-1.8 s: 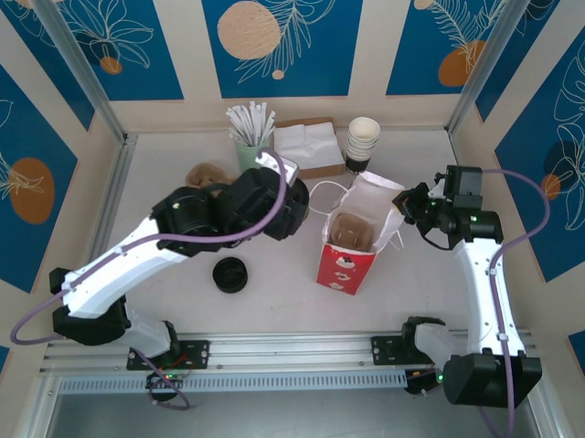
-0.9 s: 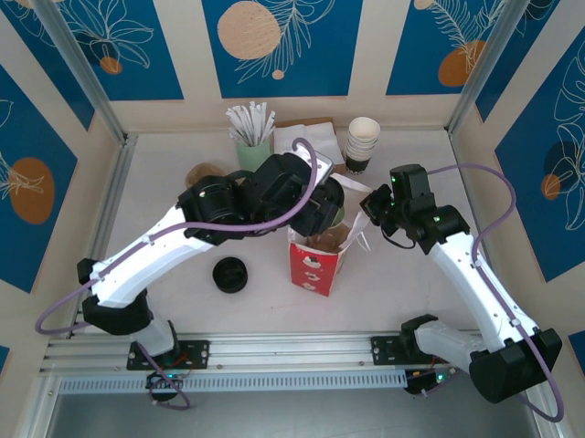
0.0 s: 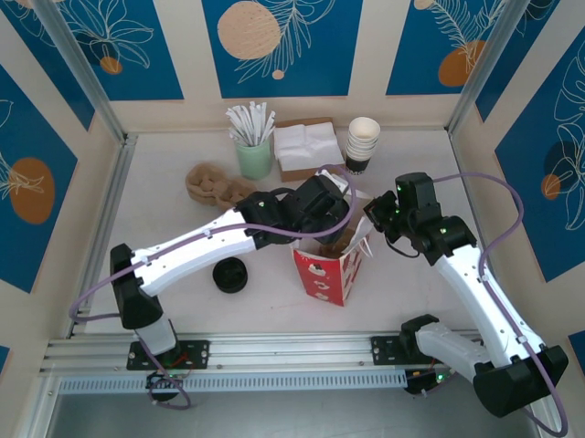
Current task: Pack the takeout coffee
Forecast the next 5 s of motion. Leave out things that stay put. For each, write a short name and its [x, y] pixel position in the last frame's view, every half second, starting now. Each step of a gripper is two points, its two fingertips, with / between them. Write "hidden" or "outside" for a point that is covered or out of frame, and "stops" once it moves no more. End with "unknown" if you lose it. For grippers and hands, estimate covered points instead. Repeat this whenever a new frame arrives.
red paper bag: [333, 246] [334, 245] [334, 243] [336, 242] [341, 245] [338, 239] [335, 236] [338, 242] [343, 249] [346, 254] [346, 255]
green coffee cup with black lid: [333, 220] [340, 214] [343, 217] [345, 222] [345, 228] [342, 222] [340, 217] [342, 222] [345, 231] [347, 237] [347, 237]
robot's left gripper: [316, 207]/[338, 220] [326, 203]/[348, 215] [329, 195]/[351, 205] [329, 213]/[350, 223] [328, 215]/[350, 225] [326, 208]/[348, 218] [323, 200]/[345, 210] [324, 210]/[345, 220] [332, 218]/[352, 229] [336, 222]/[357, 233] [334, 218]/[355, 229]
robot's right gripper: [368, 209]/[368, 210] [370, 211]/[370, 212] [371, 208]/[371, 209] [371, 200]/[371, 201] [367, 202]/[368, 203] [367, 204]/[367, 204] [359, 194]/[359, 195] [364, 211]/[365, 212] [371, 210]/[372, 211] [371, 212]/[372, 212] [372, 217]/[372, 217]

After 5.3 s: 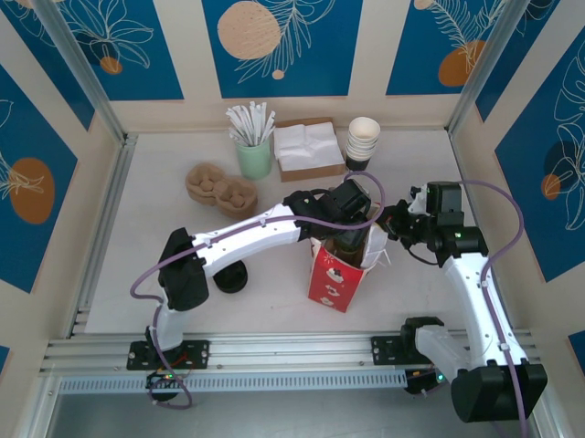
red paper bag: [346, 256] [346, 256] [342, 254] [332, 244] [327, 248] stops
brown pulp cup carrier: [343, 256] [343, 256] hidden [328, 247] [323, 251] stops
green coffee cup with black lid: [347, 237] [346, 238] [340, 237] [329, 231] [321, 233] [321, 231] [319, 235] stops
robot's left gripper: [337, 219]/[357, 230] [336, 223]/[356, 233] [329, 222]/[349, 233] [318, 216]/[338, 228] [312, 216]/[332, 228] [312, 213]/[331, 225] [309, 222]/[328, 234] stops
robot's right gripper: [373, 218]/[374, 219] [373, 218]/[374, 219] [366, 217]/[367, 218] [350, 208]/[350, 209] [345, 209]/[346, 210] stops

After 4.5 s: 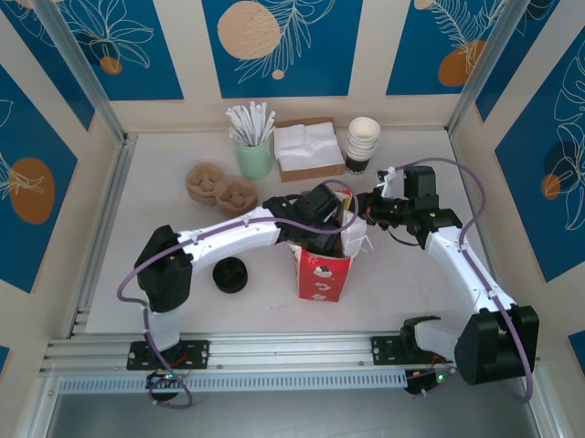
red paper bag: [325, 245] [325, 245] [325, 245] [321, 246] [319, 245] [321, 242] [322, 239] [323, 234] [327, 232] [331, 230] [333, 227]
brown pulp cup carrier: [323, 248] [323, 248] [323, 248] hidden hidden hidden hidden [321, 241] [325, 240] [329, 238] [331, 237]
green coffee cup with black lid: [320, 238] [320, 238] [320, 238] hidden hidden hidden hidden [319, 229] [324, 227] [328, 224] [331, 221]
robot's left gripper: [311, 224]/[330, 236] [312, 224]/[331, 235] [311, 223]/[331, 235] [306, 217]/[335, 234] [306, 218]/[335, 234] [305, 212]/[336, 228] [308, 211]/[339, 225] [313, 210]/[344, 224] [324, 214]/[353, 228] [338, 217]/[362, 233] [337, 183]/[359, 193]
robot's right gripper: [345, 206]/[345, 206] [345, 206]/[346, 206] [345, 206]/[345, 206] [344, 204]/[345, 205] [346, 204]/[347, 204] [352, 204]/[353, 204] [356, 205]/[357, 205] [358, 204]/[359, 204] [357, 196]/[359, 196] stops

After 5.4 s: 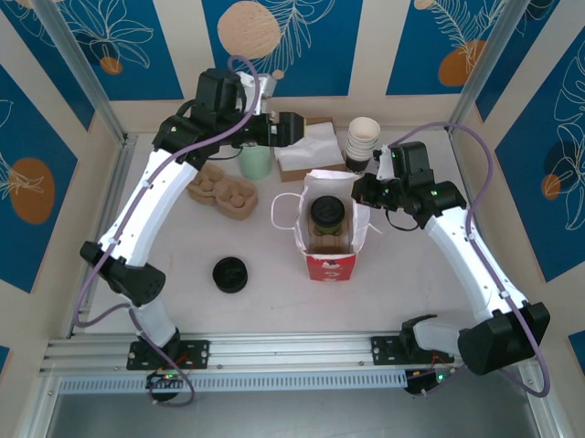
red paper bag: [331, 224] [330, 229] [327, 229] [317, 227] [301, 228] [295, 228] stops
brown pulp cup carrier: [329, 235] [327, 239] [324, 238] [316, 236] [300, 236] [292, 236] stops
green coffee cup with black lid: [327, 215] [324, 216] [322, 217] [314, 217] [297, 220] [289, 221] stops
robot's left gripper: [275, 125]/[305, 128] [251, 148]/[284, 146] [243, 151]/[276, 148] [225, 138]/[259, 131] [219, 128]/[253, 120] [210, 127]/[242, 120] [227, 109]/[248, 106] [238, 110]/[258, 109] [246, 113]/[263, 112] [256, 114]/[266, 114] [259, 113]/[262, 113]
robot's right gripper: [354, 190]/[355, 191] [349, 193]/[350, 193] [347, 193]/[348, 194] [337, 188]/[338, 189] [318, 187]/[319, 188] [313, 187]/[315, 188] [323, 168]/[331, 171] [350, 139]/[358, 144] [358, 154]/[366, 159] stops

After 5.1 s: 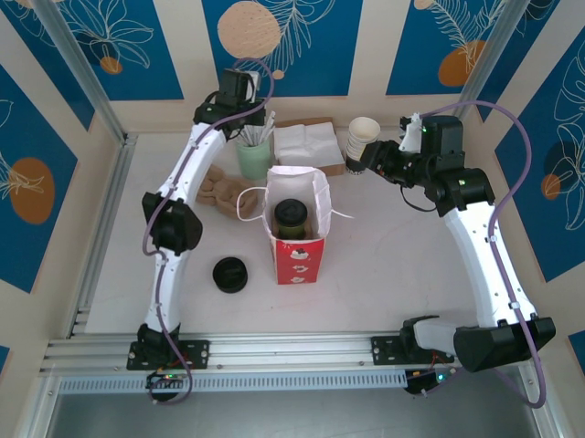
white wrapped straw: [255, 127] [249, 105] [261, 114] [282, 197] [278, 224] [281, 236] [281, 233] stops
robot's left gripper: [258, 110]/[261, 110] [241, 69]/[244, 70] [244, 73]/[249, 75] [275, 153]/[278, 155] [278, 190]/[285, 196] [266, 190]/[282, 205] [256, 196]/[274, 209] [243, 201]/[262, 213] [240, 202]/[259, 213] stops
robot's right gripper: [362, 154]/[370, 159] [364, 153]/[372, 157] [367, 148]/[375, 152] [351, 133]/[360, 135] [310, 139]/[319, 138] [298, 128]/[309, 127] [294, 136]/[306, 134] [293, 143]/[306, 140] [297, 149]/[312, 146] stops

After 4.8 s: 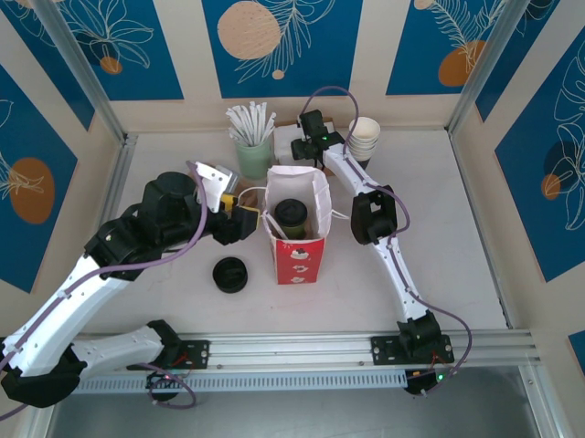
white paper napkin: [306, 145] [306, 144] [304, 137] [296, 108] [296, 82] [291, 126] [291, 159] [293, 184] [291, 200] [290, 205] [291, 206]
robot's left gripper: [238, 201]/[258, 213] [237, 201]/[257, 212] [237, 201]/[257, 212] [234, 203]/[254, 214] [222, 198]/[245, 207] [207, 203]/[234, 209] [204, 203]/[231, 209] [204, 208]/[231, 214] [204, 210]/[231, 215] [202, 213]/[229, 218] [202, 214]/[229, 219]
robot's right gripper: [298, 149]/[313, 146] [305, 149]/[307, 148] [305, 137]/[306, 137] [301, 100]/[302, 100] [309, 79]/[309, 79] [304, 117]/[304, 118] [297, 160]/[297, 160] [300, 182]/[300, 182] [296, 204]/[297, 204] [294, 207]/[295, 207] [299, 210]/[300, 210]

